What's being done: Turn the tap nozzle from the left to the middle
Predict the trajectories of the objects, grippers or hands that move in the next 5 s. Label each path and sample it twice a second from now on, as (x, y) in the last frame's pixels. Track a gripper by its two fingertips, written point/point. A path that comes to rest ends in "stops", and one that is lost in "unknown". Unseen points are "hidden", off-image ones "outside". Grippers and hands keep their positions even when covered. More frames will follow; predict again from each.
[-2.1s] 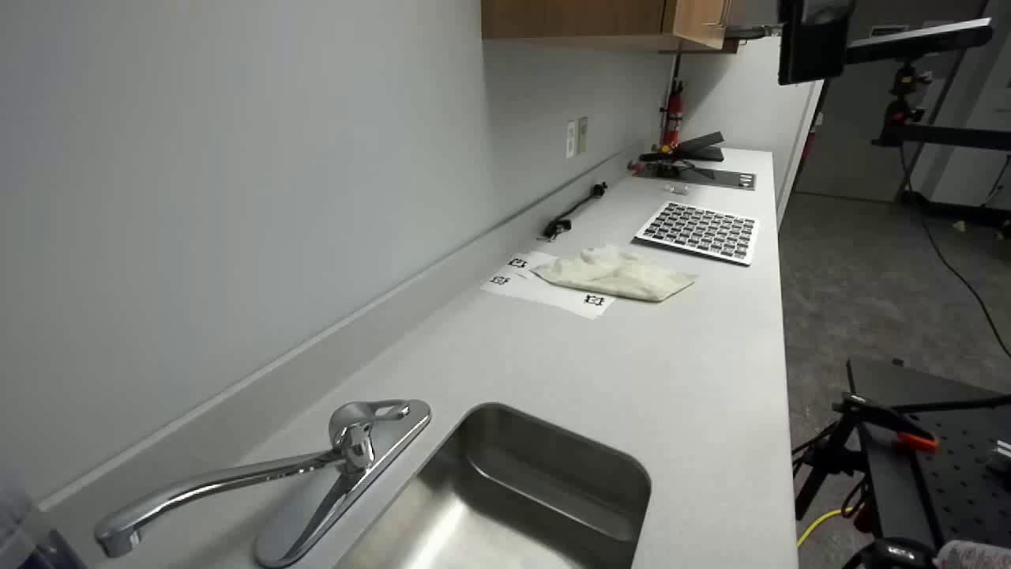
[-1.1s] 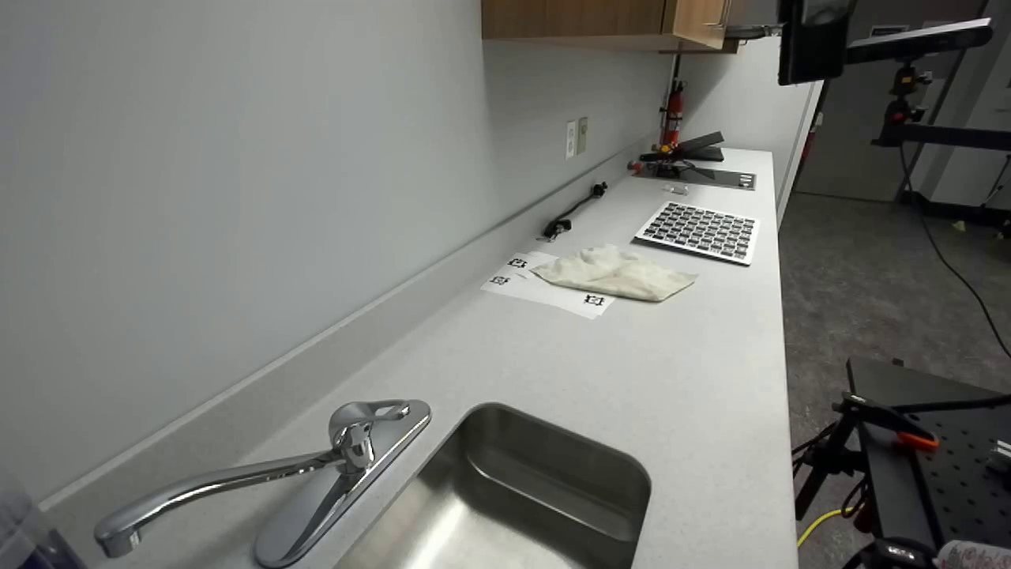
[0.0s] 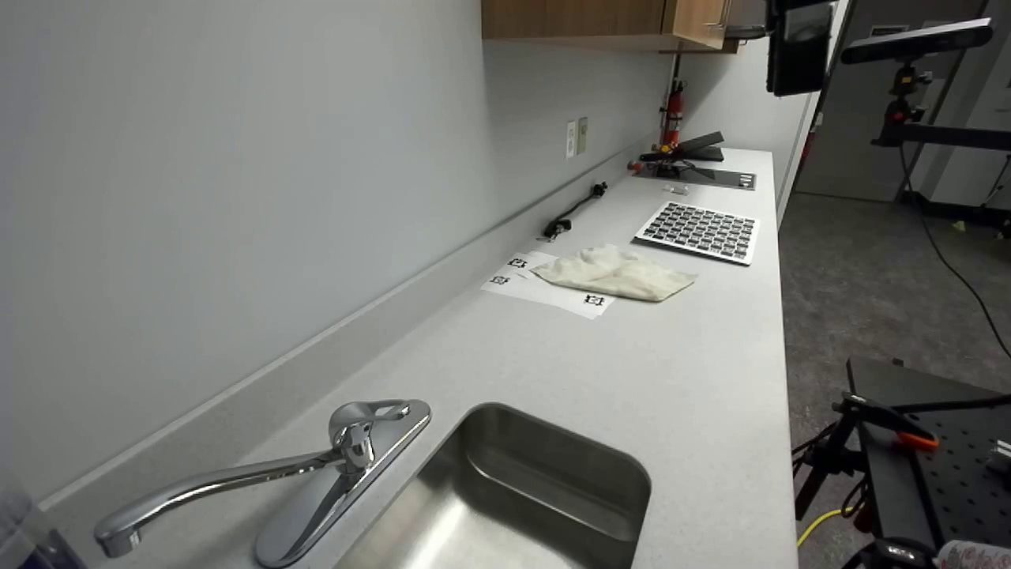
gripper: (784, 87)/(794, 90) (684, 103)/(671, 121) (572, 119)/(545, 150) (458, 141)/(407, 177) (402, 193)/(340, 236) (397, 193)/(333, 235) (396, 207)/(335, 251) (356, 235)/(288, 278) (309, 282)/(234, 330) (274, 332)/(197, 392) (271, 349)/(194, 411)

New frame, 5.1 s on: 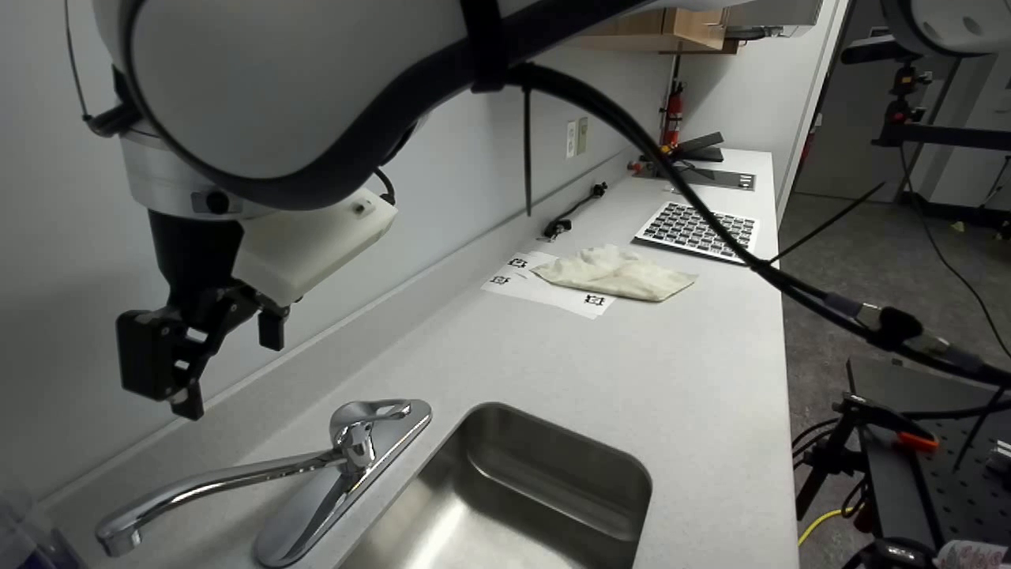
chrome tap nozzle: (221, 488) (221, 488) (221, 488) (221, 488) (221, 488) (221, 488) (221, 488) (221, 488) (222, 490) (228, 500) (239, 511)
gripper: (271, 349)/(194, 411) (273, 365)/(198, 430) (246, 389)/(165, 459) (221, 392)/(133, 459) (226, 425)/(138, 496) (225, 460)/(127, 534) (222, 427)/(127, 495) (214, 404)/(121, 464) (230, 436)/(142, 501) (230, 479)/(130, 550) (228, 507)/outside

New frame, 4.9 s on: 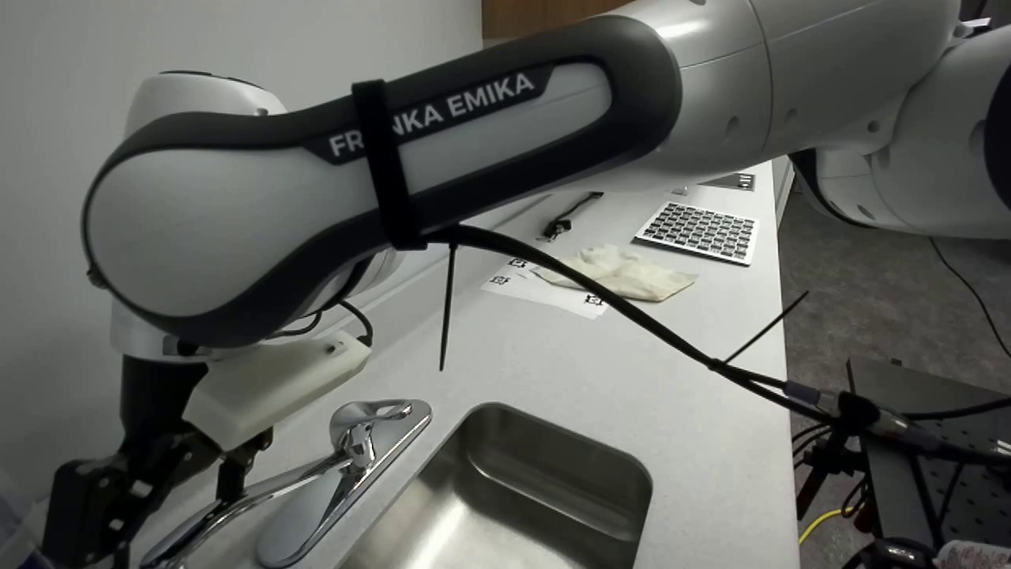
chrome tap nozzle: (237, 511) (244, 512) (251, 514) (270, 517) (284, 518) (284, 518) (282, 518) (282, 518) (283, 518) (287, 518) (291, 518)
gripper: (228, 507)/outside (224, 518)/outside (213, 533)/(193, 547) outside outside outside (240, 515)/outside (192, 523)/(184, 529) (198, 557)/(197, 557) outside outside

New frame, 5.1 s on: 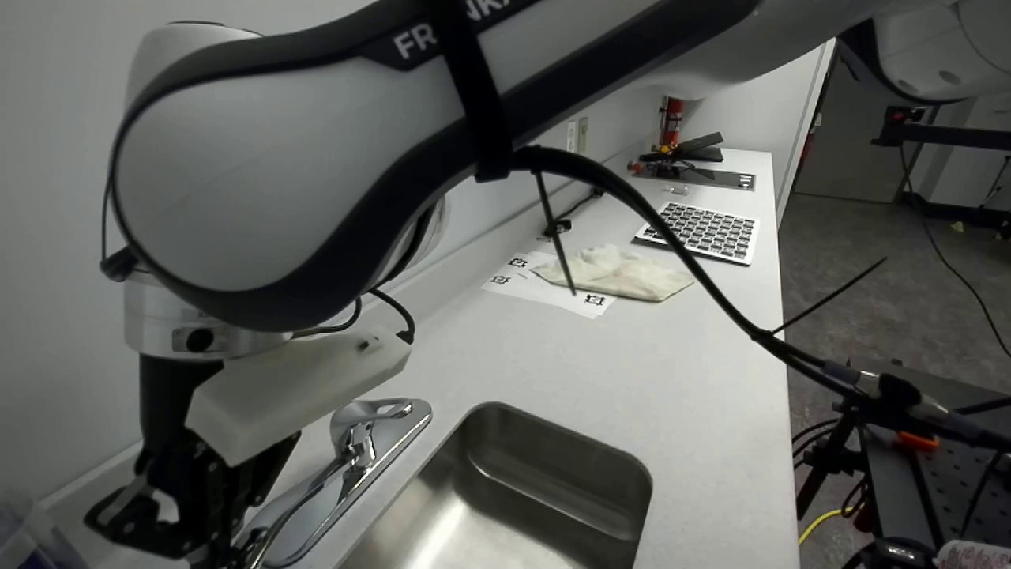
chrome tap nozzle: (292, 518) (312, 517) (332, 516) (352, 515) (375, 505) (405, 482) (426, 452) (441, 423) stops
gripper: outside outside (288, 559)/(287, 559) (314, 544)/(313, 545) (347, 534)/(346, 535) (387, 512)/(386, 513) (435, 474)/(434, 474) (461, 443)/(461, 443) (470, 434)/(469, 434) (463, 424)/(462, 424) (453, 394)/(452, 394)

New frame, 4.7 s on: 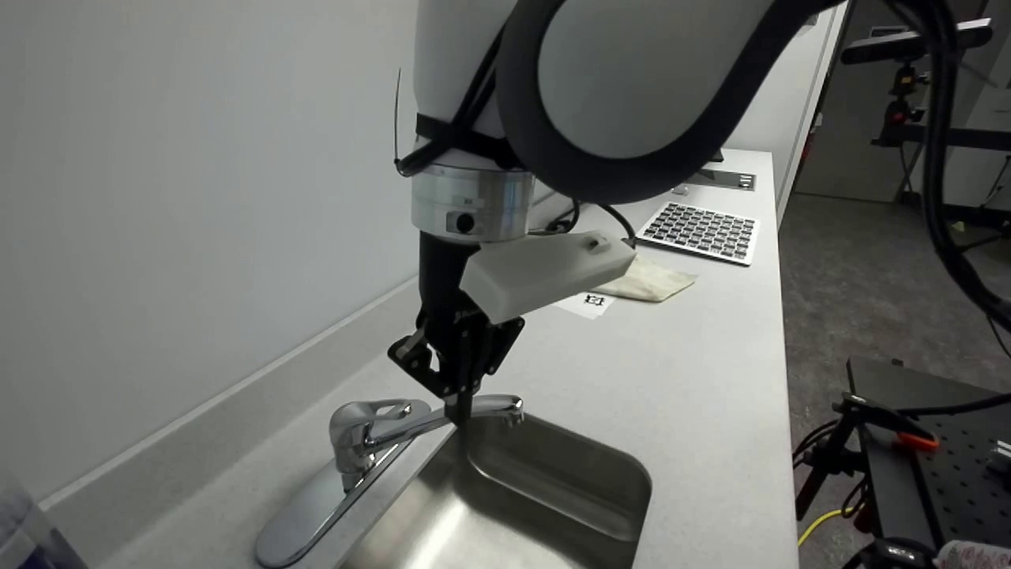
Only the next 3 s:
gripper: (459, 420)/(458, 421) (448, 363)/(447, 364) (443, 276)/(403, 296) (440, 250)/(360, 280) (427, 271)/(343, 299) stops

